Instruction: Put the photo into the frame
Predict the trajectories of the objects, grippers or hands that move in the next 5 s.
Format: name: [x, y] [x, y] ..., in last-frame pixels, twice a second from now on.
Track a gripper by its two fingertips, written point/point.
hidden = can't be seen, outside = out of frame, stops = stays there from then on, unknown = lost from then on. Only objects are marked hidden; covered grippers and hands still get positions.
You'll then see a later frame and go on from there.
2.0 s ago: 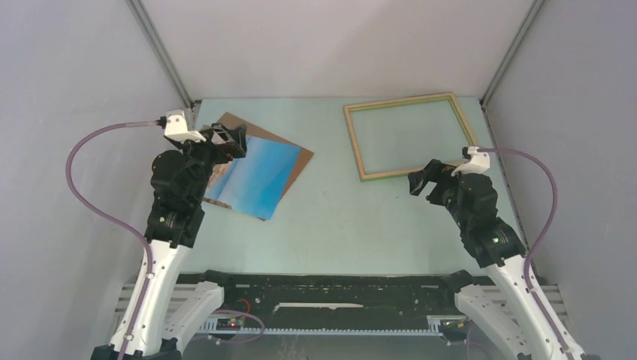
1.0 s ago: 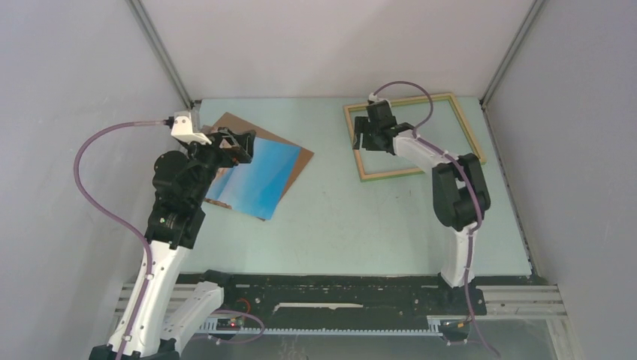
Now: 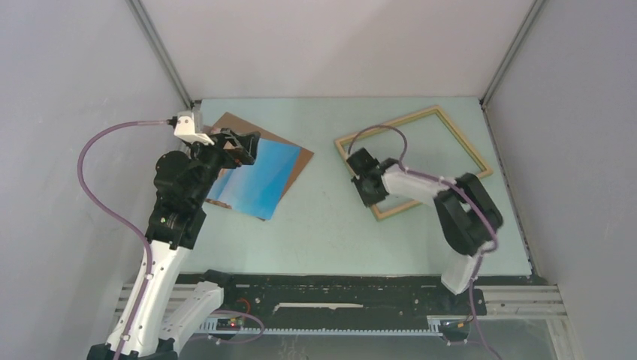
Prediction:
wooden picture frame: [410, 158] [414, 174] [415, 173] [417, 168] [419, 163] [411, 164] [385, 170] [382, 173] [376, 178] stops
robot's left gripper: [229, 132]/[258, 131] [231, 133]/[260, 132] [232, 133]/[260, 133] [232, 133]/[260, 132] [233, 133]/[261, 133] [233, 135]/[261, 133] [236, 136]/[263, 134] [242, 143]/[268, 137] [244, 175]/[263, 162] [241, 186]/[256, 166] [240, 188]/[256, 168]
robot's right gripper: [372, 203]/[374, 202] [371, 202]/[398, 200] [357, 137]/[374, 154] [366, 150]/[379, 162] [368, 154]/[371, 156] [365, 178]/[366, 178] [346, 200]/[347, 200] [338, 203]/[341, 203] [324, 197]/[340, 195] [307, 151]/[319, 151] [298, 140]/[310, 142]

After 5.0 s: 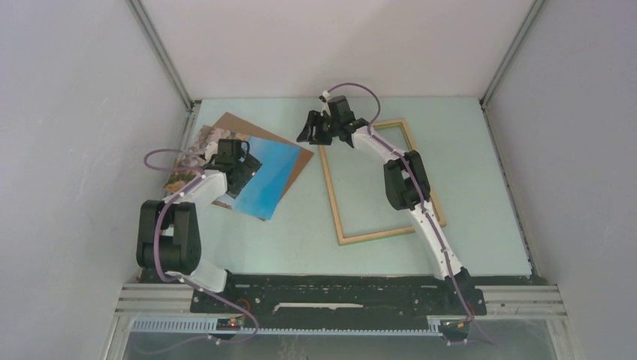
clear plastic sheet: [247, 168] [247, 168] [247, 168] [247, 168] [247, 168] [262, 176] [304, 199] [321, 209] [320, 208] stops
robot's left gripper: [240, 188]/[256, 168] [239, 189]/[253, 168] [241, 192]/[255, 171] [242, 191]/[255, 170] [244, 189]/[259, 169] [237, 184]/[255, 167] [273, 208]/[292, 195] [271, 222]/[292, 210] [268, 219]/[289, 208] [271, 214]/[292, 203] [270, 214]/[291, 204]
robot's right gripper: [298, 140]/[310, 142] [297, 138]/[307, 142] [294, 139]/[303, 143] [291, 133]/[295, 137] [290, 136]/[290, 136] [316, 151]/[316, 151] [371, 191]/[371, 191] [368, 215]/[376, 219] [369, 199]/[380, 207] [356, 181]/[361, 187] [349, 177]/[351, 180]

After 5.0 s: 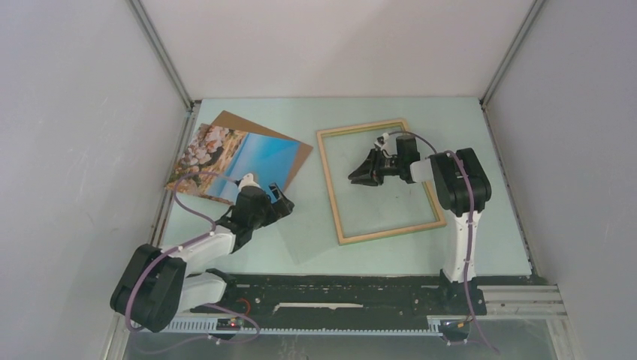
clear plastic sheet: [320, 204] [329, 202] [353, 194] [366, 184] [375, 178] stops
robot's left gripper: [270, 214]/[291, 204] [267, 218]/[288, 208] [276, 224]/[297, 214] [300, 209]/[320, 198] [308, 201]/[328, 189] [319, 192]/[332, 185] [320, 191]/[328, 188] stops
robot's right gripper: [349, 177]/[351, 180] [360, 175]/[360, 175] [396, 176]/[396, 176] [410, 169]/[410, 169] [417, 164]/[417, 164] [414, 166]/[414, 168] [411, 168]/[411, 168] [411, 170]/[411, 170] stops

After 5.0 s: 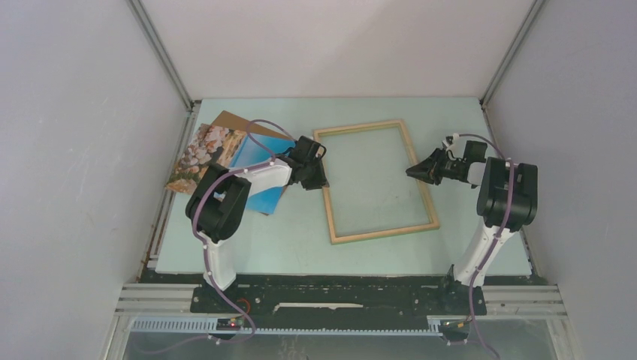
robot's left gripper: [322, 186]/[328, 185] [313, 178]/[325, 176] [300, 183]/[319, 182] [289, 195]/[311, 193] [295, 197]/[317, 192] [303, 184]/[326, 176] [302, 181]/[324, 172] [308, 178]/[329, 170] [312, 177]/[333, 169] stops
robot's right gripper: [407, 170]/[408, 172] [405, 172]/[414, 181] [408, 176]/[423, 184] [412, 174]/[429, 181] [404, 153]/[417, 162] [401, 145]/[413, 154] [402, 141]/[413, 149] [400, 139]/[410, 147] [394, 141]/[401, 150] [393, 145]/[400, 153] [393, 147]/[401, 156]

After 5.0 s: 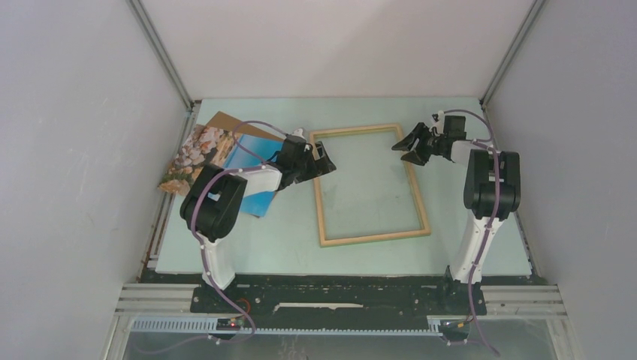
robot's left gripper: [315, 175]/[335, 168] [314, 174]/[334, 167] [290, 179]/[311, 170] [260, 196]/[280, 188] [258, 203]/[279, 195] [258, 205]/[279, 196] [272, 187]/[287, 173] [310, 177]/[318, 164] [326, 166]/[331, 155] stops
robot's right gripper: [394, 148]/[401, 157] [400, 151]/[411, 160] [361, 173]/[376, 176] [310, 203]/[324, 202] [315, 208]/[325, 207] [320, 207]/[323, 207] [334, 204]/[337, 204] stops

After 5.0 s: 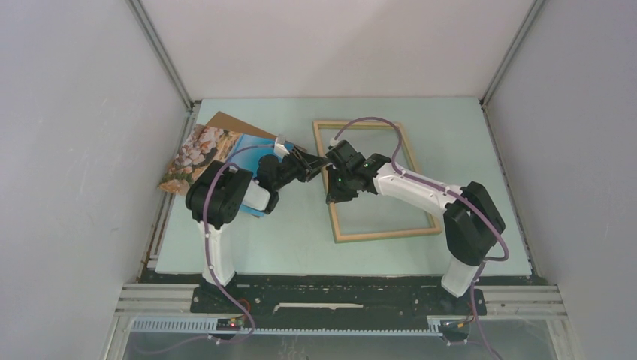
robot's left gripper: [327, 164]/[329, 159] [325, 165]/[327, 161] [324, 164]/[326, 161] [323, 164]/[324, 161] [322, 165]/[324, 162] [322, 167]/[324, 163] [315, 180]/[321, 170] [297, 179]/[314, 167] [310, 184]/[319, 180] [310, 181]/[317, 178] [312, 176]/[319, 174]
robot's right gripper: [330, 201]/[333, 200] [326, 201]/[335, 201] [358, 171]/[377, 173] [404, 155]/[418, 164] [412, 155]/[426, 165] [418, 160]/[430, 170] [414, 159]/[424, 169] [417, 162]/[431, 172] [410, 164]/[420, 171] [406, 165]/[415, 171] [399, 161]/[415, 167]

